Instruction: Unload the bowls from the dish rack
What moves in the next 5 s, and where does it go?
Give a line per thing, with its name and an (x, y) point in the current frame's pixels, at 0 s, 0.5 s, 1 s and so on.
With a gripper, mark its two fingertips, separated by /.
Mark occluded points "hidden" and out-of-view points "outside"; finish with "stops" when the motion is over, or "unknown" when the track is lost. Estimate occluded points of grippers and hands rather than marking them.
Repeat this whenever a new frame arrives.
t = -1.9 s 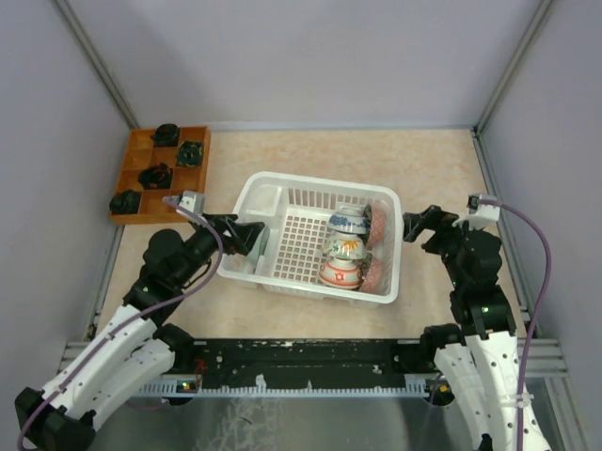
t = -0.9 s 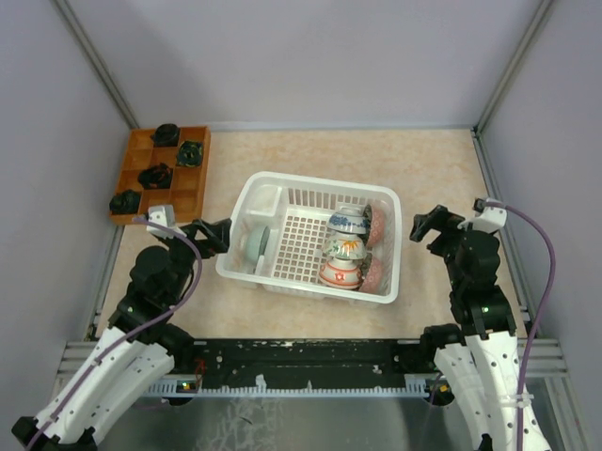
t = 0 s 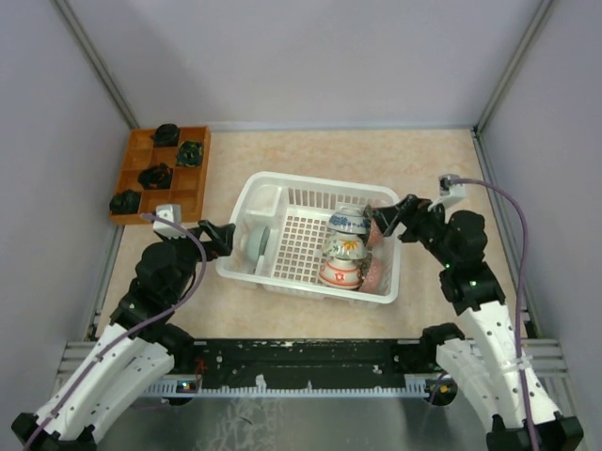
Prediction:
pale green bowl: (257, 244) (257, 244) (257, 244) (256, 244) (255, 245) (255, 245) (260, 244) (280, 207) hidden hidden (443, 177)
robot's left gripper: (203, 227)/(232, 224) (200, 230)/(230, 225) (206, 233)/(236, 229) (204, 235)/(234, 230) (204, 235)/(234, 230) (203, 235)/(233, 229) (201, 235)/(231, 229) (198, 235)/(228, 229) (206, 236)/(236, 230) (214, 231)/(243, 228) (219, 229)/(249, 228)
robot's right gripper: (371, 209)/(394, 211) (299, 218)/(324, 215) (267, 227)/(288, 228) (257, 238)/(271, 239) (246, 239)/(255, 240) (248, 241)/(250, 242) (250, 243)/(250, 243) (266, 208)/(267, 208) (355, 148)/(357, 148) (414, 171)/(415, 171) (430, 173)/(431, 173)

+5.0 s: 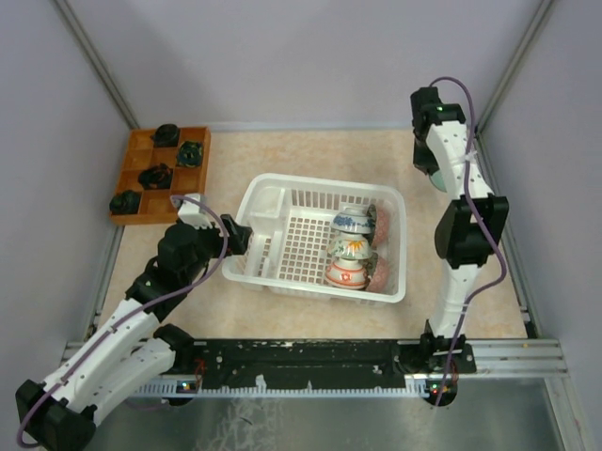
pale green bowl: (443, 177) (442, 184) (442, 192) stops
robot's left gripper: (220, 229)/(249, 228) (222, 229)/(251, 228) (222, 228)/(251, 228) (222, 228)/(251, 228) (221, 228)/(251, 227) (222, 228)/(251, 227) (222, 224)/(252, 223) (231, 219)/(261, 219) (230, 222)/(260, 222) (228, 227)/(258, 228) (228, 229)/(257, 229)
robot's right gripper: (429, 173)/(430, 173) (427, 184)/(428, 184) (427, 195)/(429, 195) (423, 199)/(431, 198) (418, 199)/(439, 197) (419, 174)/(443, 175) (422, 141)/(450, 146) (372, 191)/(399, 188) (367, 228)/(386, 222) (372, 224)/(386, 219) (378, 220)/(388, 217)

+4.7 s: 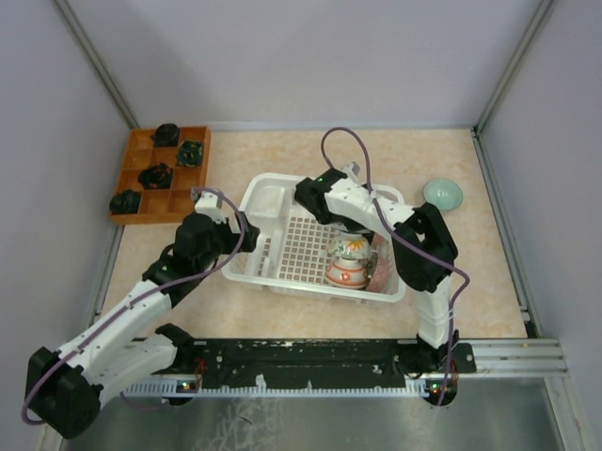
pink bowl with dark patterned interior: (378, 225) (379, 225) (380, 225) hidden hidden hidden (374, 207) (374, 203) (374, 200) (376, 193) (382, 175)
pink bowl with dark patterned interior: (377, 273) (377, 273) (377, 273) (377, 273) (376, 272) (377, 267) (379, 264) stops
robot's left gripper: (228, 229)/(258, 229) (228, 231)/(257, 231) (229, 233)/(258, 233) (230, 233)/(259, 232) (233, 234)/(262, 234) (238, 231)/(267, 231) (244, 224)/(273, 224) (247, 221)/(275, 220) stops
robot's right gripper: (375, 223)/(388, 219) (379, 220)/(386, 218) (389, 220)/(390, 220) (385, 217)/(386, 217) (381, 210)/(382, 210) (381, 204)/(382, 203) (381, 197)/(382, 197) (381, 193)/(382, 193) (381, 191)/(381, 191) (383, 184)/(384, 183) (382, 169)/(383, 168)

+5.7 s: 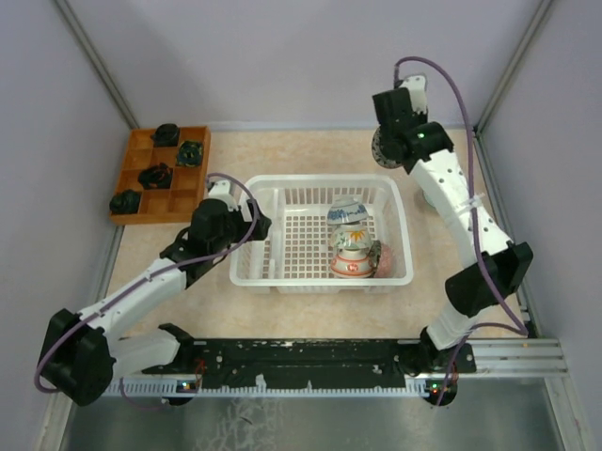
pink bowl with dark patterned interior: (390, 148) (408, 160) (422, 173) (433, 182) (443, 186) (444, 191) stops
robot's right gripper: (420, 142)/(421, 142) (441, 147)/(442, 148) (439, 192)/(440, 193) (450, 197)/(451, 197) (459, 201)/(460, 202) (461, 207)/(462, 207) (458, 208)/(460, 210) (455, 201)/(461, 207) (457, 197)/(462, 202) (458, 202)/(460, 203) (454, 200)/(460, 206)

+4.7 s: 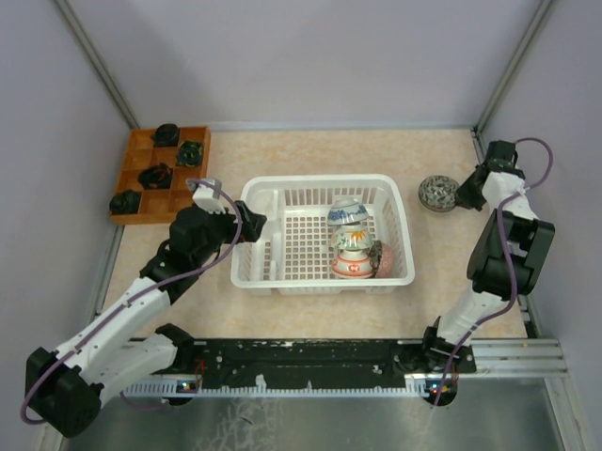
robot's right gripper: (458, 203)/(458, 204) (454, 197)/(463, 205) (453, 165)/(465, 172) (399, 181)/(413, 183) (378, 223)/(393, 221) (381, 252)/(395, 249) (377, 257)/(390, 254) (381, 262)/(392, 259) (389, 261)/(393, 260) (390, 257)/(393, 256) (387, 246)/(389, 245)

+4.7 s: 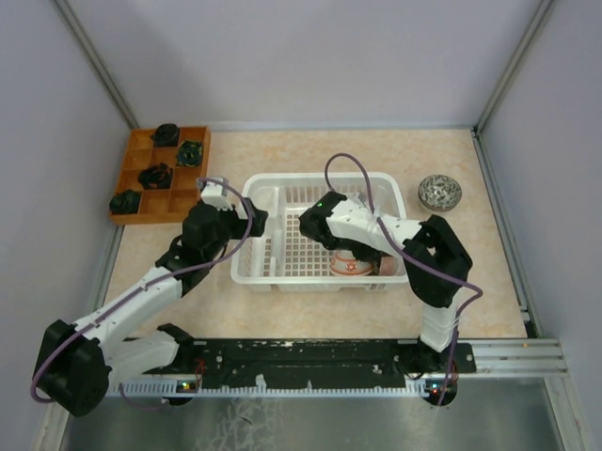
white plastic dish rack: (322, 231) (323, 225) (322, 219) stops
pink bowl with dark patterned interior: (386, 258) (382, 249) (379, 242) (377, 237) hidden (369, 197) (383, 182) (411, 163) (429, 167) (436, 179) (440, 182)
blue and white bowl: (347, 209) (348, 202) (349, 198) (349, 195) hidden (349, 195) stops
white bowl with orange bands: (351, 262) (352, 254) (350, 248) stops
robot's left gripper: (239, 214)/(267, 214) (240, 209)/(269, 209) (241, 202)/(270, 200) (240, 198)/(269, 196) (240, 198)/(269, 196) (240, 198)/(269, 195) (241, 205)/(269, 203) (241, 215)/(269, 212) stops
robot's right gripper: (389, 253)/(392, 252) (385, 238)/(387, 236) (383, 225)/(385, 223) (383, 215)/(384, 213) (383, 205)/(384, 204) (390, 194)/(392, 193) (410, 178)/(412, 178) (435, 164)/(437, 165) (448, 183)/(450, 185) (455, 191)/(456, 192) (460, 191)/(461, 192)

